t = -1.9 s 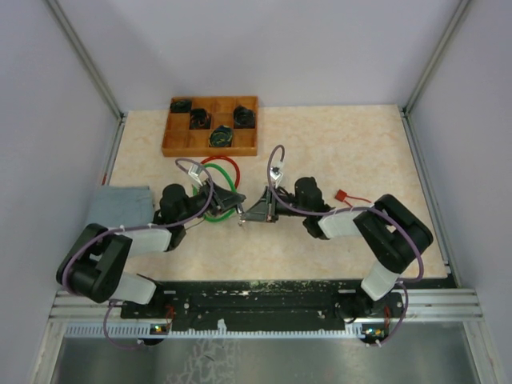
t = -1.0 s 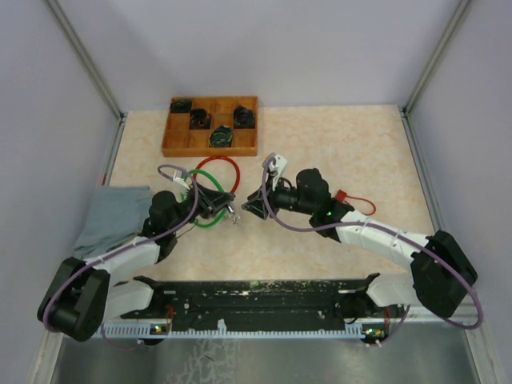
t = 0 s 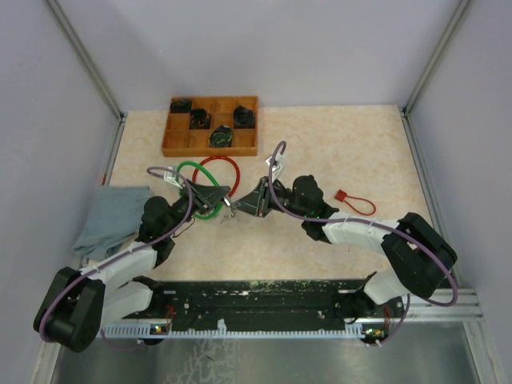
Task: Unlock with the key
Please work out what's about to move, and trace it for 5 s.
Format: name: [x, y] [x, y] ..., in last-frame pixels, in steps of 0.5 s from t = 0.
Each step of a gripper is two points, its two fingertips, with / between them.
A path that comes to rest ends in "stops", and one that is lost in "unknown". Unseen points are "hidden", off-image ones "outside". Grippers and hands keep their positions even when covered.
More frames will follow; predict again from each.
green cable lock: [202, 190] [202, 190] [200, 187] [202, 183] [205, 181] [211, 181] [214, 183] [212, 190] [209, 197] [206, 195] [194, 185]
small silver keys on ring: [233, 210] [233, 210] [232, 210] [233, 207] [235, 206] [241, 203] [243, 202] [242, 204] [239, 203] [236, 193] [230, 179]
robot's left gripper: [228, 189]/[229, 187] [228, 188]/[228, 186] [228, 187]/[228, 186] [228, 184]/[229, 184] [228, 180]/[228, 178] [236, 177]/[236, 176] [237, 176]/[237, 174] [235, 180]/[235, 179] [227, 184]/[228, 182] [221, 167]/[219, 165] [214, 152]/[214, 150]
robot's right gripper: [231, 205]/[232, 204] [237, 207]/[239, 205] [235, 211]/[236, 211] [231, 211]/[233, 211] [235, 211]/[239, 204] [223, 206]/[226, 199] [222, 203]/[222, 202] [225, 211]/[225, 210] [223, 215]/[224, 214] [217, 226]/[217, 224] [226, 226]/[229, 220]

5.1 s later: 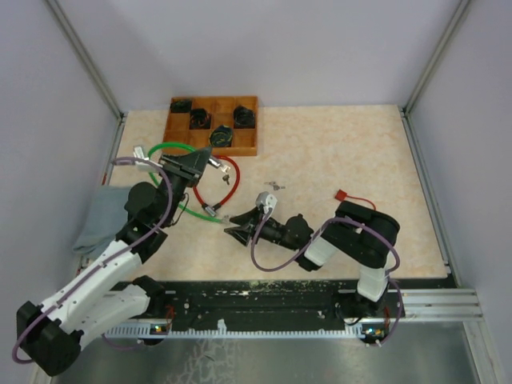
green cable lock: [185, 181] [172, 186] [165, 190] [168, 192] [171, 195] stops
small silver keys on ring: [226, 174] [213, 181] [205, 185] [207, 185] [217, 182] [222, 181] stops
small silver keys on ring: [275, 186] [275, 186] [275, 186] [275, 186] [275, 186] hidden hidden hidden [270, 200] [255, 205] [255, 206]
robot's left gripper: [207, 149]/[209, 147] [196, 161]/[200, 158] [191, 165]/[195, 162] [193, 173]/[200, 168] [194, 172]/[206, 165] [196, 203]/[210, 196] [193, 203]/[208, 196] [199, 202]/[213, 195] [221, 203]/[233, 197] [236, 202]/[245, 198] [246, 199]/[250, 198]
robot's right gripper: [224, 228]/[229, 219] [235, 224]/[244, 212] [254, 220]/[269, 207] [272, 222]/[290, 210] [279, 207]/[298, 198] [271, 193]/[287, 185] [271, 188]/[282, 183] [275, 183]/[276, 183] [273, 202]/[273, 201] [258, 205]/[259, 205] [255, 205]/[255, 205]

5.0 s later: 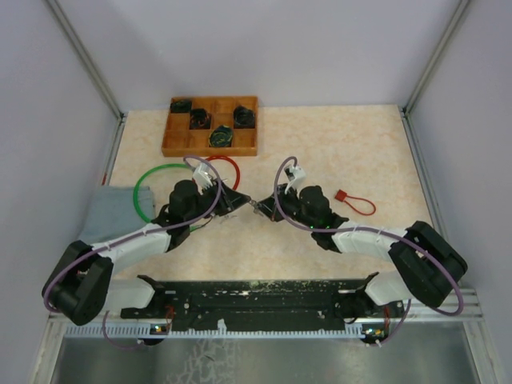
robot's left gripper: [246, 199]/[250, 198] [250, 199]/[250, 199] [248, 193]/[248, 193] [244, 195]/[244, 195] [244, 197]/[244, 197] [244, 197]/[244, 197] [245, 197]/[245, 197] [243, 196]/[247, 194] [233, 193]/[242, 191] [240, 207]/[246, 210] [247, 205]/[252, 214]
robot's right gripper: [255, 204]/[256, 204] [255, 203]/[256, 203] [258, 205]/[264, 201] [252, 215]/[259, 201] [247, 209]/[252, 199] [242, 205]/[246, 198] [244, 202]/[247, 197] [244, 205]/[246, 201] [248, 201]/[251, 197] stops

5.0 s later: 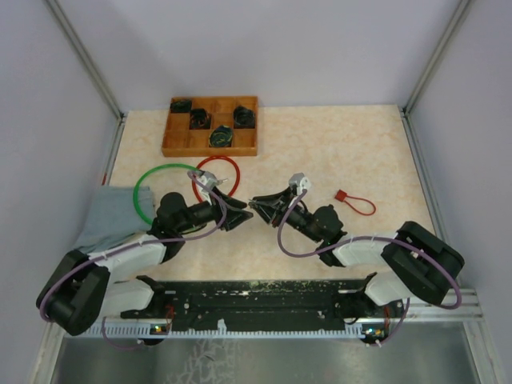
small silver keys on ring: [250, 202] [249, 203] [249, 205] [250, 205] [251, 206] [261, 206] [268, 214] [271, 230] [271, 234] stops
robot's left gripper: [247, 205]/[252, 213] [251, 207]/[254, 214] [250, 204]/[255, 214] [252, 204]/[254, 210] [254, 210]/[254, 210] [261, 205]/[261, 205] [265, 226]/[265, 226] [265, 235]/[265, 235] [264, 239]/[264, 239] stops
robot's right gripper: [250, 201]/[253, 198] [249, 202]/[252, 199] [248, 202]/[250, 199] [247, 203]/[249, 200] [249, 202]/[251, 199] [270, 201]/[278, 193] [275, 225]/[281, 215] [272, 236]/[273, 229] [271, 235]/[271, 233] [269, 238]/[269, 236] [268, 238]/[268, 237]

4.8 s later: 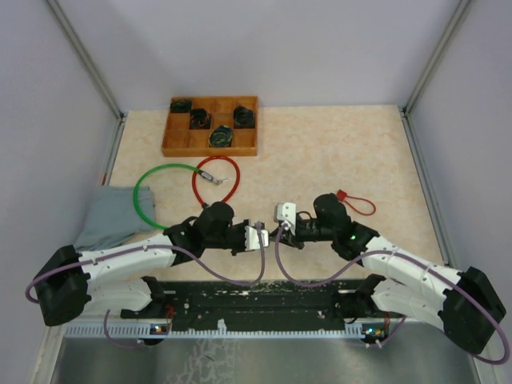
green cable lock: [172, 197] [172, 197] [172, 197] [172, 197] [172, 197] [177, 198] [191, 200] [203, 201] [209, 201] stops
red cable lock: [216, 185] [216, 185] [216, 185] [216, 185] [216, 185] [222, 185] [237, 185] [250, 185] [258, 186] [261, 186] [267, 191]
small silver keys on ring: [222, 181] [222, 181] [222, 181] [222, 181] [222, 181] [227, 183] [242, 188] [254, 193] [261, 197] [262, 198] [264, 200]
small silver keys on ring: [270, 235] [266, 229] [266, 213] [269, 205] [273, 209] [274, 211] [275, 213] [271, 217] [263, 220] [255, 219] [265, 219]
robot's left gripper: [263, 241]/[263, 241] [262, 224]/[264, 236] [228, 193]/[252, 208] [189, 201]/[214, 195] [192, 202]/[214, 196] [201, 207]/[208, 205] [215, 199]/[215, 199] [235, 201]/[235, 201] [242, 200]/[242, 200] [244, 199]/[244, 199] [248, 200]/[248, 200]
robot's right gripper: [268, 239]/[268, 237] [267, 229]/[267, 228] [268, 210]/[269, 210] [272, 204]/[273, 203] [277, 208]/[278, 208] [278, 208]/[278, 208] [279, 209]/[280, 208] [278, 212]/[278, 212] [265, 224]/[265, 224] [259, 219]/[259, 219] [259, 219]/[260, 219]

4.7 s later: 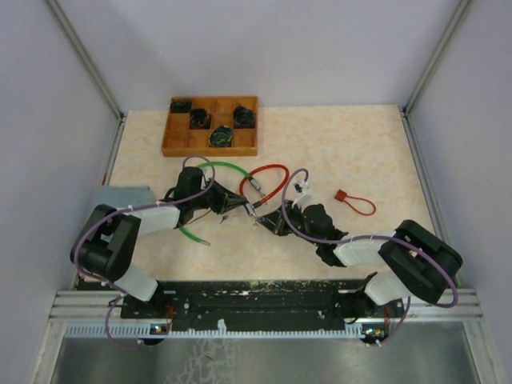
green cable lock: [211, 201] [213, 201] [215, 202] [215, 202] [218, 201] [224, 199] [219, 200] stops
red cable lock: [263, 188] [269, 193] [274, 197] [274, 197] [276, 198] [282, 202] [276, 200] [270, 197] stops
small silver keys on ring: [263, 198] [265, 202] [267, 205] [267, 205] [270, 204] [277, 202] [271, 203] [264, 202] stops
small silver keys on ring: [255, 220] [273, 218] [289, 217] [294, 220] [296, 222] [291, 227] [278, 231] [267, 234] stops
robot's left gripper: [245, 199]/[245, 199] [247, 202]/[254, 193] [254, 205]/[273, 200] [252, 213]/[268, 209] [258, 214]/[266, 211] [260, 214]/[260, 214] [250, 210]/[250, 210] [252, 208]/[252, 208] [253, 210]/[253, 210] [248, 214]/[253, 210] [244, 222]/[253, 215]
robot's right gripper: [258, 219]/[258, 219] [268, 219]/[269, 219] [294, 218]/[295, 218] [298, 221]/[298, 221] [301, 220]/[301, 220] [293, 227]/[294, 227] [277, 232]/[277, 232] [269, 233]/[269, 233] [271, 239]/[271, 239] [273, 236]/[273, 236] [274, 234]/[274, 234]

